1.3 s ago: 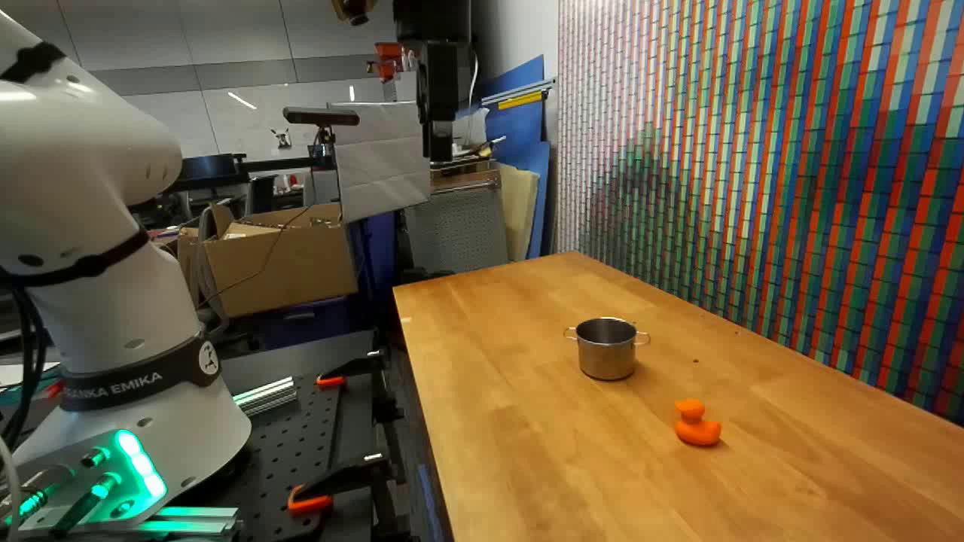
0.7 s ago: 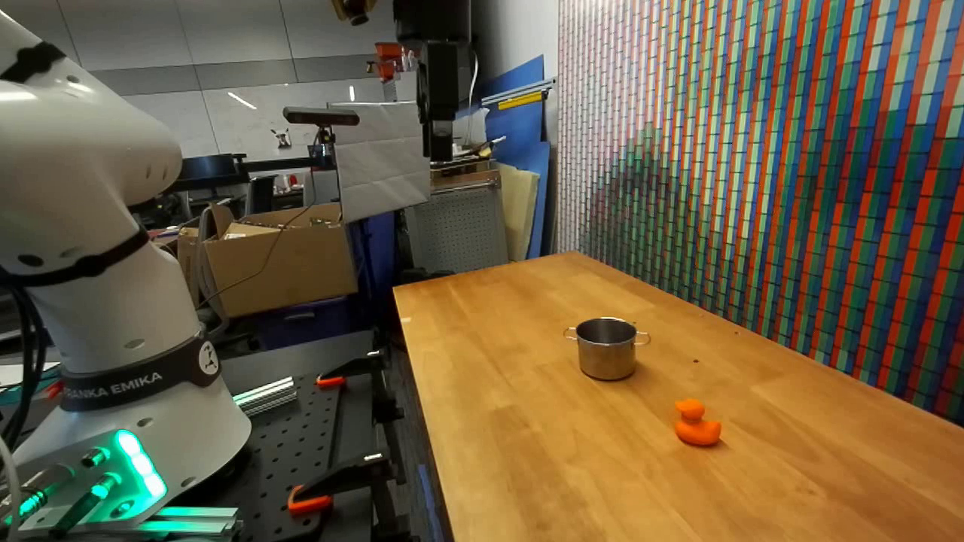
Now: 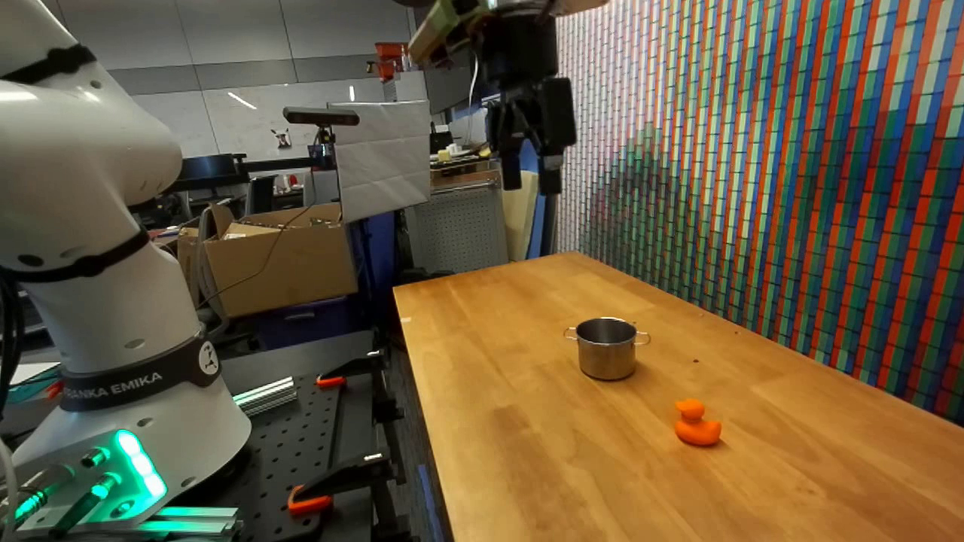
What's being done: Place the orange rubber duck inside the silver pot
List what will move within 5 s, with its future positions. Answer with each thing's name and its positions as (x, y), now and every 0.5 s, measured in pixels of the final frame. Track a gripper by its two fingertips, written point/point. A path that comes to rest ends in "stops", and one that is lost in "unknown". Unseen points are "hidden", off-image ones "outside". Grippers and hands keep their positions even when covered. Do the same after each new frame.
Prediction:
orange rubber duck: (696, 425) (696, 425) (696, 425) (696, 425) (696, 425) (696, 425) (698, 429) (700, 431) (692, 397) (674, 354) (619, 295)
gripper: (549, 194)/(514, 190) (647, 268)/(598, 253) (704, 352)/(666, 318) (687, 391)/(667, 348) (666, 434)/(668, 389) (679, 408)/(682, 366) (692, 463)/(697, 415) (689, 453)/(690, 429) (694, 448)/(694, 427) (669, 369)/(667, 353) (610, 310)/(607, 297)

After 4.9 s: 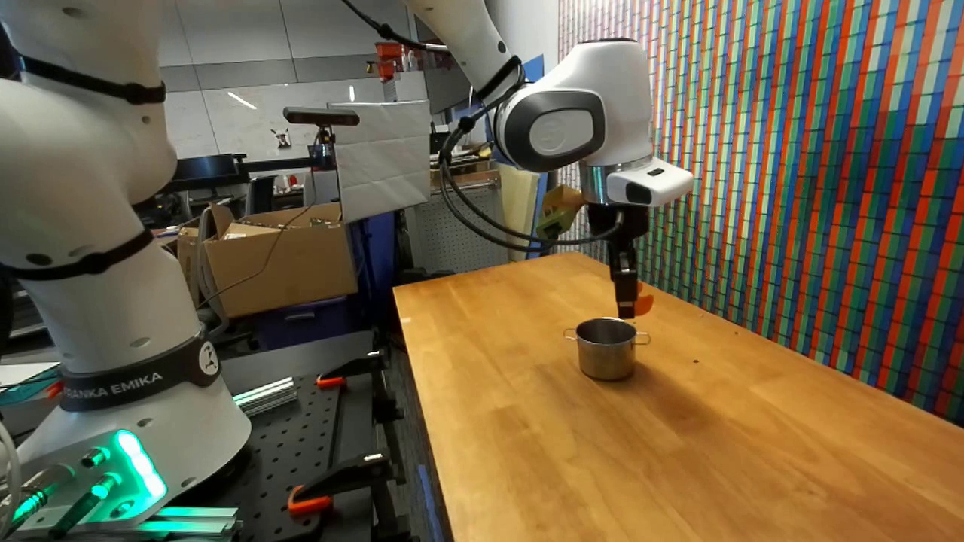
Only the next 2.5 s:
orange rubber duck: (633, 300) (600, 305) (602, 352) stops
gripper: (628, 318)/(625, 304) (589, 307)/(586, 293) (602, 311)/(595, 291) (611, 317)/(598, 286) (637, 291)/(616, 267) (626, 243)/(601, 228)

